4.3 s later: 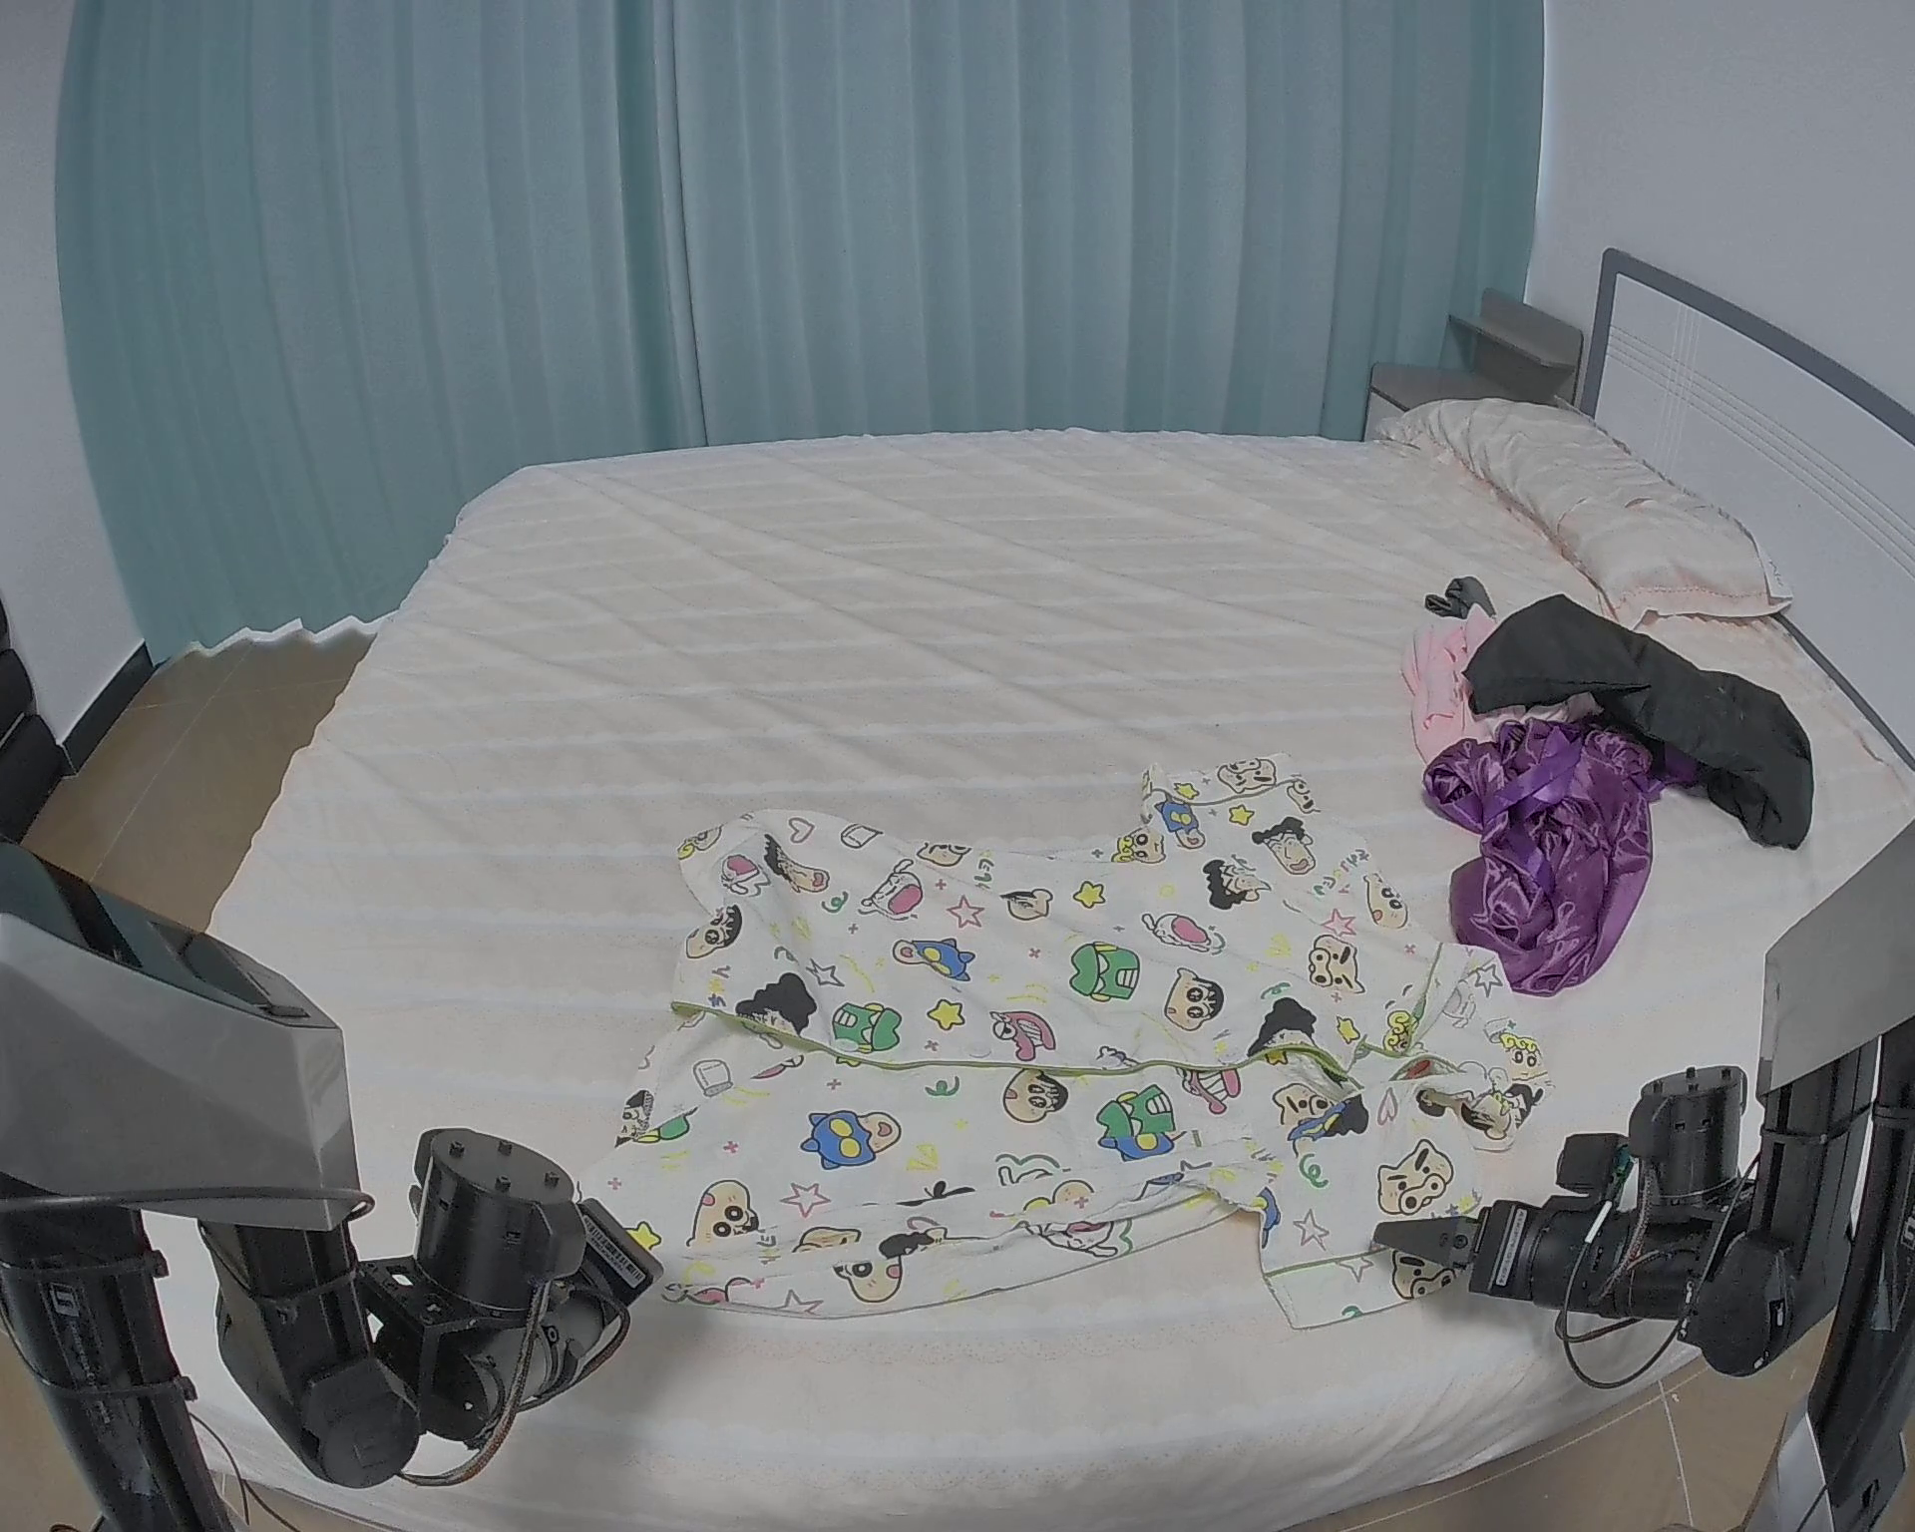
white cartoon-print pajama shirt: (1062, 1062) (1065, 1070) (1067, 1078) (1068, 1090) (1068, 1109) (1068, 1127) stops
robot's left gripper: (623, 1254)/(627, 1249) (623, 1253)/(627, 1249) (609, 1252)/(613, 1248) (594, 1302)/(600, 1299) (598, 1393)/(604, 1392) (601, 1437)/(608, 1436) (520, 1438)/(666, 1408) (480, 1290)/(609, 1241) (556, 1091)/(666, 1023) (664, 1109)/(756, 1007) (694, 1085)/(778, 977)
robot's right gripper: (1382, 1230)/(1467, 1250) (1396, 1219)/(1451, 1232) (1453, 1248)/(1457, 1249) (1502, 1322)/(1507, 1323) (1528, 1359)/(1533, 1359) (1534, 1391)/(1539, 1390) (1491, 1400)/(1590, 1389) (1509, 1342)/(1603, 1342) (1501, 1317)/(1584, 1326) stops

